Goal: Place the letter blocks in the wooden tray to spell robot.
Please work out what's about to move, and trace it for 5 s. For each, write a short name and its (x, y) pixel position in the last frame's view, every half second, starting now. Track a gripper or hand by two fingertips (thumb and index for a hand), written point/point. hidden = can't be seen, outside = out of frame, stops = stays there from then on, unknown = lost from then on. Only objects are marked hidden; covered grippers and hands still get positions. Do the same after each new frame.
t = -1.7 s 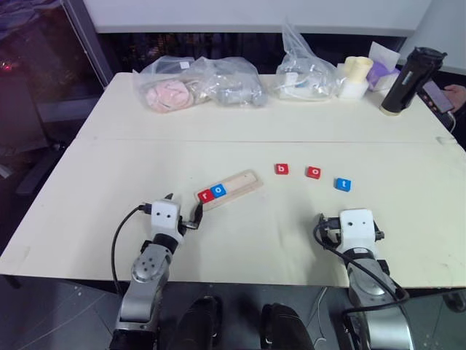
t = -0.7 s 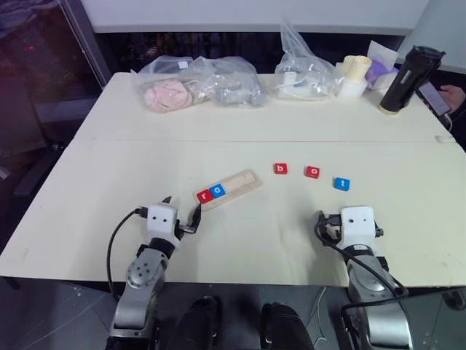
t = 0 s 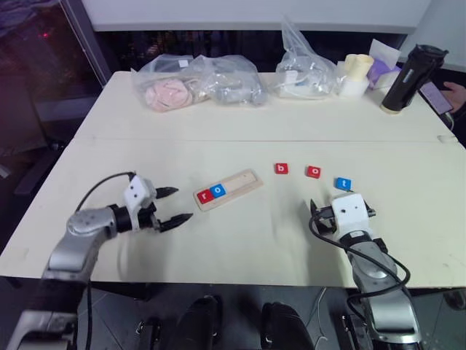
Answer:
wooden tray: (228, 190) (228, 189) (229, 189) (231, 189) (238, 195) (269, 229) (276, 238) (276, 240) (274, 239) (270, 239) (268, 239)
red letter r block: (205, 196) (205, 196) (206, 195) (208, 196) (216, 201) (240, 228) (246, 236) (247, 238) (245, 237) (241, 237) (240, 237)
blue letter o block: (217, 191) (217, 191) (218, 190) (220, 191) (228, 196) (255, 227) (261, 235) (262, 237) (260, 237) (257, 236) (256, 236)
red letter b block: (281, 168) (281, 168) (281, 168) (282, 168) (282, 168) (281, 168) (280, 168) (280, 168) (277, 168) (273, 167) (271, 166)
red letter o block: (313, 172) (313, 172) (313, 172) (314, 172) (314, 172) (313, 172) (312, 172) (312, 171) (309, 170) (304, 169) (302, 168)
blue letter t block: (343, 184) (343, 184) (343, 184) (343, 184) (343, 184) (343, 184) (342, 183) (341, 183) (337, 182) (333, 180) (331, 179)
smartphone: (435, 98) (434, 99) (434, 100) (434, 102) (434, 102) (434, 101) (433, 101) (432, 101) (427, 99) (420, 96) (418, 94)
left gripper: (179, 190)/(194, 214) (192, 188)/(202, 212) (202, 186)/(210, 212) (206, 187)/(215, 212) (213, 192)/(221, 215) (239, 218)/(242, 246) (246, 224)/(246, 254) (247, 226)/(247, 256) (242, 223)/(242, 256) (216, 218)/(219, 252) (199, 204)/(208, 235)
right gripper: (311, 198)/(349, 191) (311, 200)/(348, 192) (311, 202)/(348, 193) (310, 201)/(346, 193) (312, 198)/(349, 190) (323, 200)/(361, 192) (323, 201)/(362, 192) (322, 200)/(360, 191) (319, 199)/(357, 190) (311, 191)/(349, 182) (283, 179)/(320, 172)
human hand: (443, 83)/(437, 106) (443, 84)/(436, 107) (443, 85)/(436, 108) (442, 87)/(436, 109) (443, 88)/(436, 110) (442, 86)/(436, 109) (441, 86)/(435, 109) (441, 85)/(434, 109) (435, 84)/(429, 107) (428, 81)/(422, 104) (426, 79)/(420, 102)

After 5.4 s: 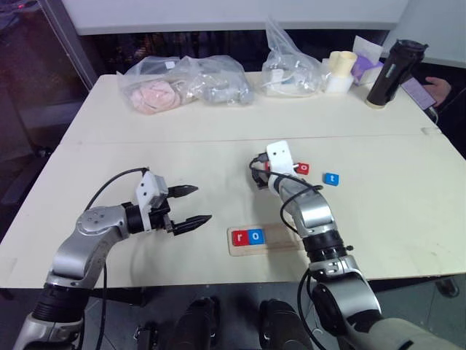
red letter b block: (271, 166) (272, 166) (280, 168) (327, 216) (337, 230) (337, 233) (336, 234) (324, 231) (299, 230) (281, 235) (278, 233)
smartphone: (417, 94) (415, 92) (420, 93) (416, 92) (422, 94) (424, 96) stops
left gripper: (199, 188)/(213, 216) (200, 184)/(215, 212) (204, 179)/(218, 207) (215, 193)/(226, 223) (217, 191)/(228, 222) (216, 191)/(228, 222) (214, 191)/(226, 220) (212, 191)/(225, 221) (214, 191)/(226, 221) (216, 192)/(229, 224) (218, 200)/(228, 233)
right gripper: (253, 170)/(288, 163) (257, 169)/(285, 164) (270, 172)/(289, 168) (321, 221)/(336, 212) (329, 236)/(346, 218) (332, 244)/(342, 213) (338, 244)/(337, 219) (328, 239)/(326, 223) (303, 238)/(301, 221) (286, 243)/(283, 226) (282, 242)/(279, 225)
human hand: (425, 78)/(419, 101) (423, 78)/(417, 100) (428, 79)/(422, 101) (425, 78)/(419, 99) (430, 80)/(424, 102) stops

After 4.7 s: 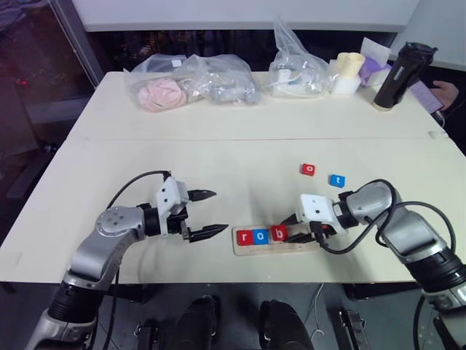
red letter o block: (307, 170) (307, 170) (307, 170) (307, 170) (307, 170) (307, 170) (307, 170) (306, 169) (305, 169) (308, 173) (322, 186)
left gripper: (217, 193)/(229, 225) (218, 205)/(227, 238) (220, 203)/(229, 238) (221, 199)/(229, 233) (221, 199)/(230, 233) (221, 199)/(230, 232) (221, 197)/(231, 232) (223, 196)/(233, 230) (226, 194)/(235, 229) stops
right gripper: (283, 241)/(280, 224) (282, 242)/(279, 225) (279, 244)/(277, 225) (280, 237)/(274, 203) (277, 239)/(271, 205) (273, 240)/(268, 207) (272, 235)/(270, 204) (279, 204)/(294, 184) (286, 173)/(318, 163) (294, 169)/(327, 164) (309, 186)/(335, 180)
human hand: (432, 82)/(427, 104) (432, 82)/(427, 104) (432, 83)/(427, 104) (427, 90)/(427, 104) (429, 89)/(427, 104) (430, 87)/(427, 104) (430, 86)/(427, 104) (429, 85)/(425, 103) (427, 84)/(424, 102) stops

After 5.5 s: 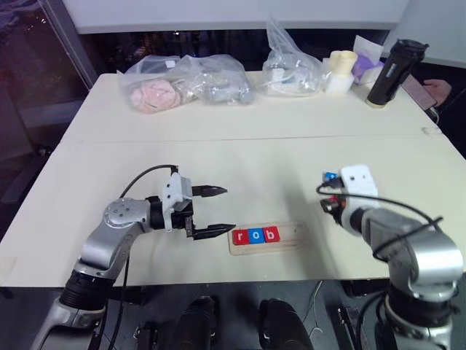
red letter o block: (336, 200) (336, 228) (336, 232) (329, 232) (320, 231) (312, 230) (305, 233) (298, 233) (293, 234) stops
smartphone: (418, 92) (416, 91) (419, 93) (422, 94) (425, 95) stops
right gripper: (325, 203)/(344, 197) (323, 222)/(349, 206) (332, 238)/(340, 207) (329, 241)/(328, 212) (320, 240)/(317, 216) (312, 239)/(307, 221) (303, 243)/(299, 224) (296, 242)/(292, 224) (291, 245)/(286, 222) (290, 253)/(282, 217) (291, 249)/(286, 214)
human hand: (423, 82)/(420, 100) (421, 81)/(418, 99) (424, 82)/(422, 101) (427, 83)/(424, 102) (429, 85)/(427, 103) (432, 86)/(430, 104) (433, 88)/(430, 104) (432, 86)/(430, 104) stops

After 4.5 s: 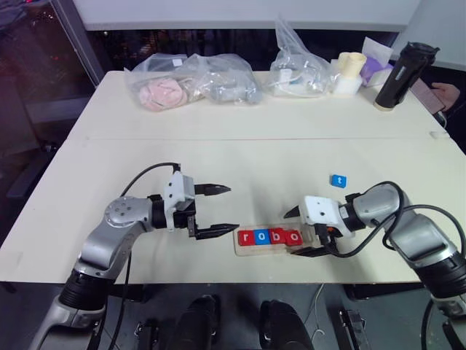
blue letter t block: (339, 181) (338, 180) (337, 180) (337, 180) (336, 179) (336, 180) (336, 179) (336, 177) (339, 207) (344, 235) (346, 238)
smartphone: (427, 96) (426, 96) (425, 96) (431, 94) (437, 92) (437, 92) (435, 93) (433, 95) (437, 96) (432, 94) (437, 96)
right gripper: (290, 253)/(282, 217) (291, 249)/(286, 214) (291, 244)/(287, 211) (302, 215)/(314, 189) (313, 185)/(342, 168) (323, 171)/(355, 163) (325, 175)/(350, 169) (327, 179)/(346, 175) (332, 211)/(349, 204) (337, 241)/(353, 230) (329, 256)/(351, 225)
human hand: (432, 85)/(430, 104) (431, 84)/(428, 104) (430, 84)/(427, 104) (437, 82)/(429, 100) (444, 81)/(430, 96) (444, 86)/(429, 96) (442, 85)/(427, 97) (440, 85)/(424, 99) (443, 87)/(428, 100) (438, 87)/(423, 98) (443, 91)/(428, 101)

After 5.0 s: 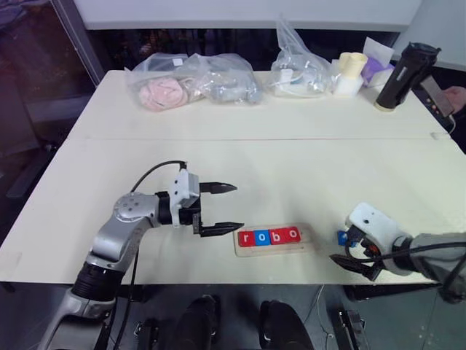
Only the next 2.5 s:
blue letter t block: (346, 238) (346, 238) (338, 229) (323, 224) (309, 232) (307, 232)
right gripper: (329, 256)/(351, 225) (340, 251)/(348, 218) (338, 238)/(339, 214) (323, 233)/(321, 216) (311, 241)/(307, 224) (307, 241)/(304, 223)

